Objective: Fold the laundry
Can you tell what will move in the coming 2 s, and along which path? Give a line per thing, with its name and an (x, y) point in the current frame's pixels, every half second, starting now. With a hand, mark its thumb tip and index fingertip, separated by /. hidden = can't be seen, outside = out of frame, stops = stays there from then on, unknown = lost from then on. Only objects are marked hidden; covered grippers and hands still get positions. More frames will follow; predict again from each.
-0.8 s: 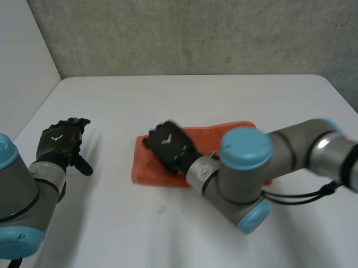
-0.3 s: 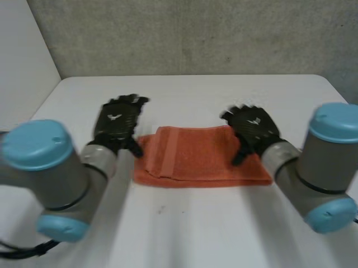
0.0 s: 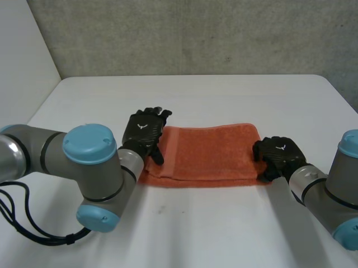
orange towel: (201, 156) (189, 154) (177, 159) stops
left hand: (161, 162)/(171, 113) (124, 167)/(127, 111) (141, 151)/(146, 97) (159, 179)/(161, 133) (116, 105)/(114, 34)
right hand: (260, 179)/(256, 158) (193, 137)/(178, 121) (186, 144)/(174, 92) (199, 176)/(190, 139) (264, 88)/(264, 22)

